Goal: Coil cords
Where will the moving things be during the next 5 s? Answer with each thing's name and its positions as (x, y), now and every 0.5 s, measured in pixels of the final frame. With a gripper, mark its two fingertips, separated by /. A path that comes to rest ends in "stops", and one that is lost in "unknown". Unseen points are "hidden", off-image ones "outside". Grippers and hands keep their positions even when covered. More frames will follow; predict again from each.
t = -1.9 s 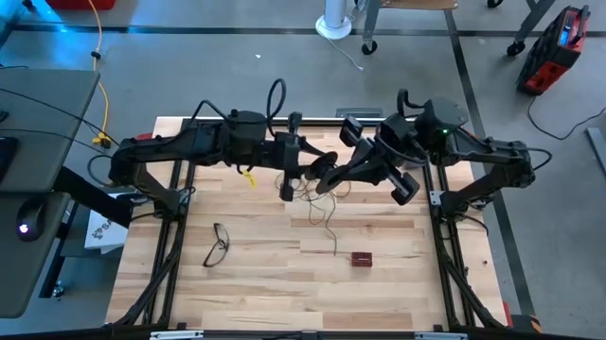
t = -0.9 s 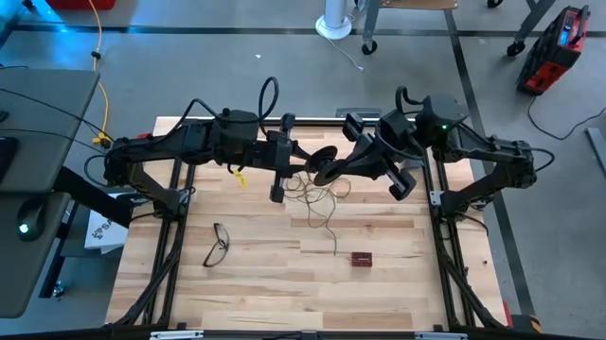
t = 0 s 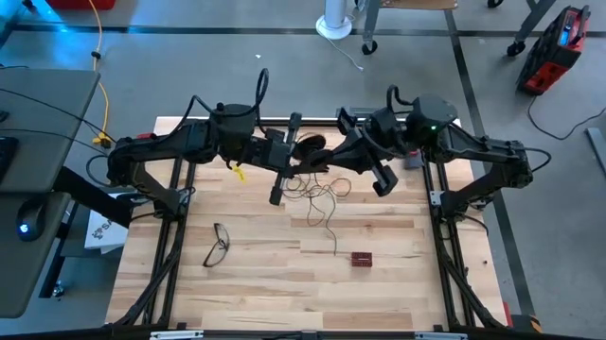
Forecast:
black spool: (311, 151) (319, 138) (330, 135) (321, 125) (313, 117) (305, 118) (297, 119) (281, 106) (273, 99) stops
robot's left gripper: (328, 169)/(328, 169) (336, 176)/(336, 176) (312, 152)/(312, 161) (288, 117)/(292, 130) (304, 124)/(307, 136) (304, 129)/(305, 138) (287, 123)/(287, 123) (266, 108)/(266, 108) stops
robot's right gripper: (323, 160)/(323, 160) (331, 147)/(331, 147) (347, 138)/(347, 138) (334, 131)/(334, 131) (321, 126)/(321, 126) (320, 128)/(320, 128) (322, 132)/(322, 129) (291, 156)/(288, 139) (280, 153)/(278, 137) (279, 154)/(278, 144) (278, 153)/(278, 149)

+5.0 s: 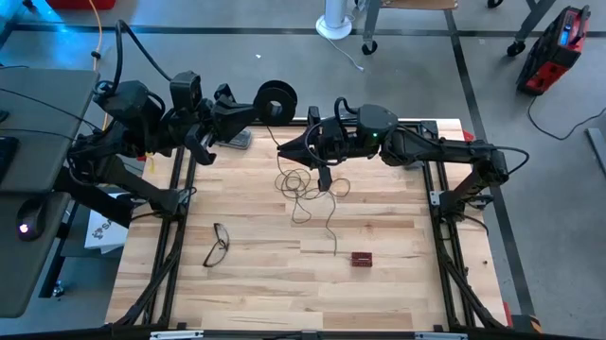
black spool: (276, 103) (263, 107) (283, 153) (305, 141) (313, 125) (304, 108) (303, 103) (302, 97) (306, 90) stops
robot's left gripper: (265, 108)/(265, 108) (254, 110)/(254, 110) (274, 150)/(274, 150) (302, 155)/(302, 155) (301, 117)/(301, 117) (291, 107)/(291, 107) (288, 100)/(288, 100) (288, 96)/(288, 96) (292, 90)/(292, 90) (296, 93)/(296, 93) (303, 90)/(303, 90)
robot's right gripper: (278, 153)/(278, 149) (304, 159)/(304, 159) (317, 143)/(317, 143) (310, 131)/(310, 131) (304, 120)/(304, 120) (304, 123)/(304, 110) (294, 123)/(296, 110) (294, 124)/(294, 122) (288, 130)/(288, 130) (293, 136)/(293, 136) (279, 161)/(279, 161)

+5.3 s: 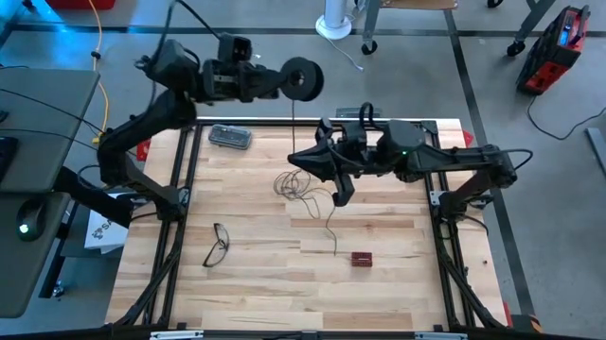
black spool: (301, 79) (279, 104) (272, 136) (296, 163) (318, 166) (320, 151) (311, 131) (304, 115) stops
robot's left gripper: (287, 73)/(287, 73) (260, 88)/(260, 88) (262, 131)/(262, 131) (286, 155)/(286, 155) (311, 168)/(311, 168) (307, 130)/(307, 130) (283, 111)/(283, 111) (291, 110)/(291, 110) stops
robot's right gripper: (288, 163)/(288, 163) (306, 152)/(306, 152) (309, 137)/(309, 137) (310, 136)/(308, 129) (309, 124)/(308, 116) (307, 118)/(308, 110) (336, 106)/(335, 98) (315, 128)/(315, 120) (323, 134)/(321, 126) (315, 135)/(314, 127) (314, 136)/(314, 128)

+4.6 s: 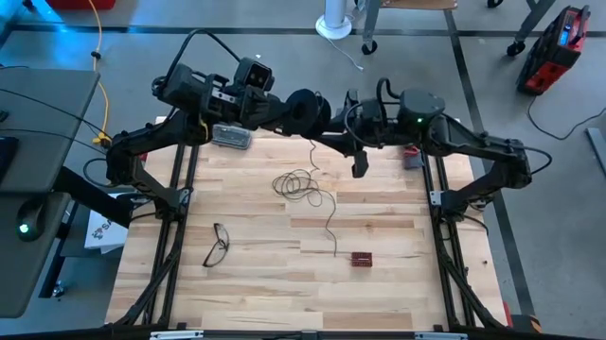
black spool: (307, 114) (309, 115) (309, 115) (309, 115) (316, 132) (325, 146) (333, 148) (335, 139) (336, 137) (337, 135) (330, 128)
robot's left gripper: (294, 109)/(294, 109) (295, 110)/(295, 110) (296, 110)/(296, 110) (296, 110)/(296, 110) (303, 121)/(303, 121) (315, 145)/(315, 145) (324, 138)/(324, 138) (323, 128)/(323, 128) (327, 131)/(327, 131) (326, 128)/(326, 128) (320, 122)/(320, 122)
robot's right gripper: (313, 137)/(312, 129) (313, 138)/(313, 130) (313, 139)/(313, 131) (313, 140)/(313, 136) (309, 130)/(309, 130) (309, 122)/(309, 122) (301, 126)/(301, 126) (309, 137)/(309, 137) (312, 137)/(312, 137) (304, 141)/(304, 141) (305, 141)/(305, 141)

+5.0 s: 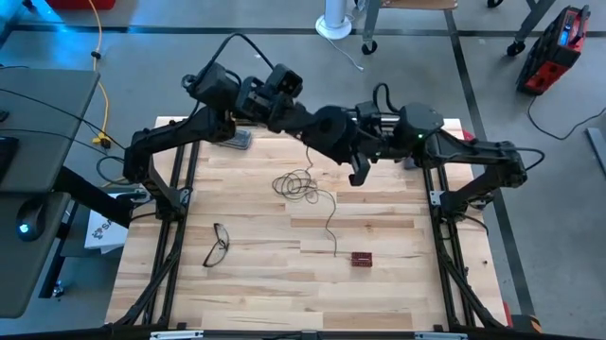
black spool: (330, 128) (337, 128) (336, 118) (331, 125) (330, 120) (332, 104) (319, 104) (313, 135) (322, 147) (333, 137) (337, 131)
robot's left gripper: (320, 122)/(320, 122) (327, 122)/(327, 122) (324, 120)/(324, 120) (323, 112)/(323, 112) (319, 107)/(319, 107) (321, 108)/(321, 108) (312, 92)/(312, 92) (299, 128)/(299, 128) (320, 152)/(320, 152) (330, 138)/(330, 138) (329, 124)/(329, 124)
robot's right gripper: (305, 141)/(305, 141) (303, 150)/(303, 150) (316, 162)/(316, 162) (312, 173)/(312, 173) (325, 171)/(325, 171) (328, 165)/(328, 165) (333, 178)/(333, 178) (360, 139)/(360, 139) (350, 108)/(350, 108) (325, 113)/(325, 113) (323, 118)/(323, 118)

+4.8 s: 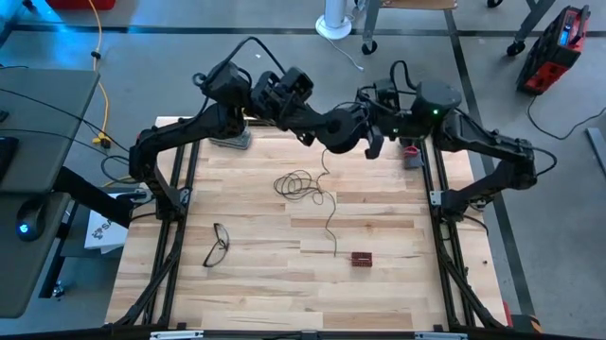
black spool: (339, 130) (334, 132) (329, 134) (324, 141) (311, 145) (310, 139) (314, 103) (311, 82) (291, 97) (276, 121) (274, 134)
robot's left gripper: (328, 123)/(328, 123) (325, 131)/(325, 131) (317, 130)/(317, 130) (310, 132)/(310, 132) (305, 136)/(305, 136) (288, 129)/(288, 129) (311, 113)/(311, 113) (306, 71)/(306, 71) (276, 89)/(276, 89) (264, 119)/(264, 119) (266, 128)/(266, 128)
robot's right gripper: (323, 120)/(323, 120) (316, 123)/(316, 123) (308, 144)/(308, 144) (304, 148)/(304, 148) (303, 146)/(303, 146) (301, 156)/(301, 156) (298, 166)/(298, 166) (318, 170)/(318, 170) (325, 144)/(325, 144) (321, 134)/(320, 131) (319, 150)/(318, 144)

